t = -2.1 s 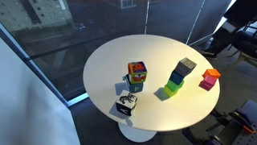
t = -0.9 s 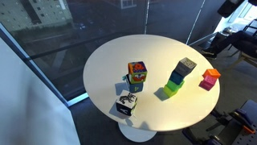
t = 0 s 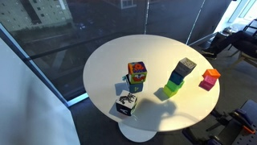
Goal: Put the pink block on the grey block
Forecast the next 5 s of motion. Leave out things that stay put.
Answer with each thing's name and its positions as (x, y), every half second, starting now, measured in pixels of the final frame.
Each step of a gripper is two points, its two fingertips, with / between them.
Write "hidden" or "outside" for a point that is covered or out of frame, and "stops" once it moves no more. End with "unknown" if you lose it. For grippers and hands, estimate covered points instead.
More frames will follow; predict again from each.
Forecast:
gripper: outside/(234, 0) (255, 14)/(229, 15) (248, 22)/(228, 24) (244, 24)/(229, 27) (244, 24)/(229, 27) (242, 27)/(227, 30) (239, 36)/(225, 40) (239, 47)/(225, 52) (233, 56)/(220, 61) (230, 65)/(217, 70) (229, 73)/(218, 79)

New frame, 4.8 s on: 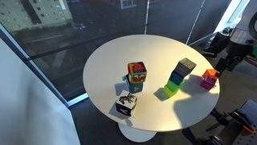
gripper: (229, 71)/(217, 76) (230, 74)/(220, 81) (229, 75)/(220, 83) (228, 76)/(219, 83) (228, 77)/(219, 85) (225, 79)/(217, 87) (223, 81)/(215, 89) (219, 79)/(211, 87) (216, 79)/(208, 86) (213, 79)/(205, 86) (209, 79)/(204, 83)

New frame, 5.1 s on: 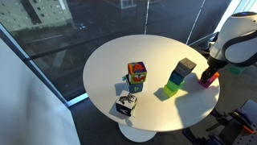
pink block: (206, 81) (203, 79) (198, 75) (195, 71) (195, 64) (195, 55) (194, 49) (195, 46) (195, 46) (194, 49) (194, 52)
gripper: (209, 79)/(203, 82) (206, 76)/(200, 80) (200, 73)/(194, 76) (197, 68)/(191, 72) (197, 62)/(190, 65) (198, 54)/(190, 56) (198, 48)/(189, 50) (198, 43)/(189, 45) (200, 46)/(190, 48) (199, 49)/(189, 51) (197, 51)/(187, 53)

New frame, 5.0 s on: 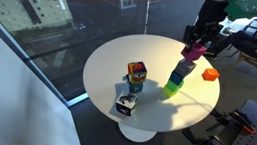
pink block: (194, 52) (192, 54) (191, 56) (189, 56) (188, 57) stops
gripper: (197, 51)/(187, 53) (196, 53)/(186, 55) (195, 54)/(185, 56) (193, 54)/(183, 57) (193, 55)/(183, 57) (192, 55)/(182, 58) (192, 55)/(182, 57) (196, 52)/(179, 56) (196, 52)/(179, 55) (196, 50)/(179, 54) (196, 48)/(179, 52)

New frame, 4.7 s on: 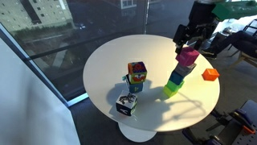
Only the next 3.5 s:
gripper: (196, 50)/(179, 53) (197, 46)/(180, 50) (207, 45)/(189, 49) (225, 45)/(207, 52) (245, 41)/(226, 50) outside/(242, 45) outside/(253, 41) outside/(253, 41)

